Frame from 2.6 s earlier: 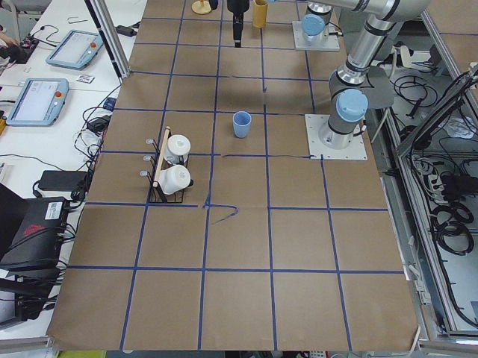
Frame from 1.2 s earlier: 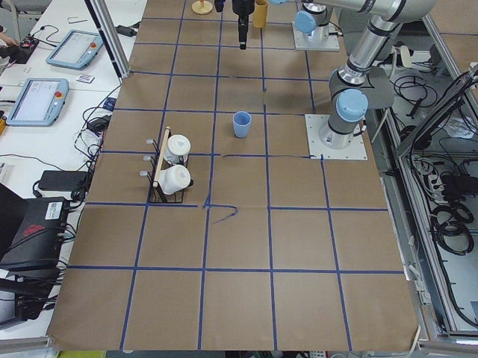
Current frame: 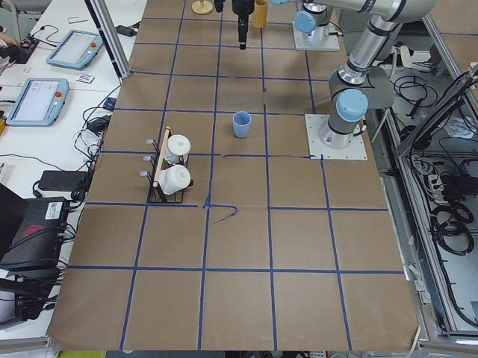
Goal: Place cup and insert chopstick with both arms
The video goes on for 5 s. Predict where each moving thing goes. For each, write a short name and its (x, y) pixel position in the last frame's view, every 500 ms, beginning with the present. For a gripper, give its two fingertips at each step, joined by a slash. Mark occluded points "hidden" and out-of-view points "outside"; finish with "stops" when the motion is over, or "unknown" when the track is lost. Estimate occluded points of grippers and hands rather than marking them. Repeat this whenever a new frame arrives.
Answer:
light blue cup: (241, 124) (241, 124) (241, 124) (241, 124) (241, 124) (241, 124) (241, 124) (241, 124) (239, 124) (237, 124) (232, 116)
robot's left gripper: (243, 50)/(244, 36) (243, 51)/(244, 36) (243, 51)/(244, 36) (243, 51)/(244, 36) (244, 53)/(246, 39) (246, 78)/(248, 63) (242, 109)/(245, 95) (238, 118)/(241, 105) (241, 120)/(243, 111) (241, 117)/(241, 116) (235, 111)/(235, 110)

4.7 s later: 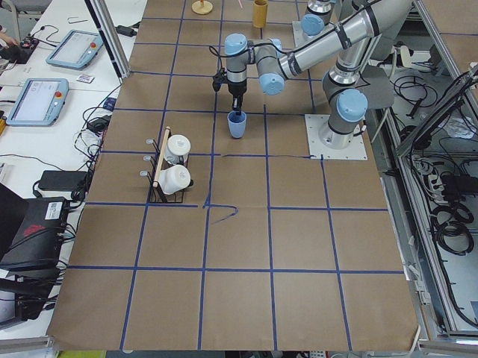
light blue cup: (237, 124) (229, 109) (221, 90) (213, 71) (207, 64) stops
pink chopstick: (239, 1) (234, 3) hidden hidden hidden hidden hidden hidden hidden (216, 16) (213, 23)
robot's left gripper: (239, 116)/(239, 115) (231, 102)/(231, 102) (222, 80)/(222, 80) (213, 63)/(213, 62) (206, 57)/(206, 57) (206, 59)/(206, 58) (206, 62)/(204, 50) (207, 49)/(206, 35) (219, 36)/(220, 22) (239, 32)/(239, 18) (244, 39)/(243, 24)
robot's right gripper: outside outside outside outside outside outside outside outside outside outside (206, 6)/(205, 6)

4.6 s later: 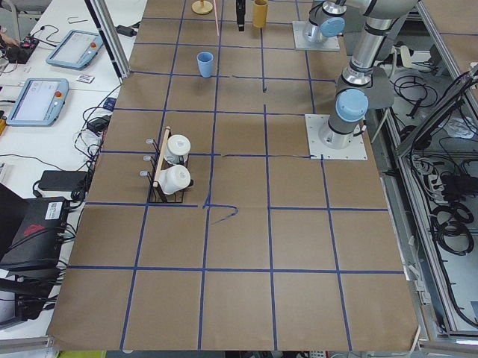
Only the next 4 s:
pink chopstick: (216, 16) (213, 24) (210, 32) (208, 40) (208, 47) stops
robot's left gripper: (242, 32)/(242, 18) (242, 41)/(242, 26) (239, 48)/(239, 32) (245, 51)/(245, 35) (249, 53)/(249, 37) stops
robot's right gripper: outside (206, 8)/(205, 8) (203, 18)/(202, 17) (202, 22)/(201, 21) (203, 25)/(202, 23) (203, 18)/(199, 11) (213, 5)/outside outside outside

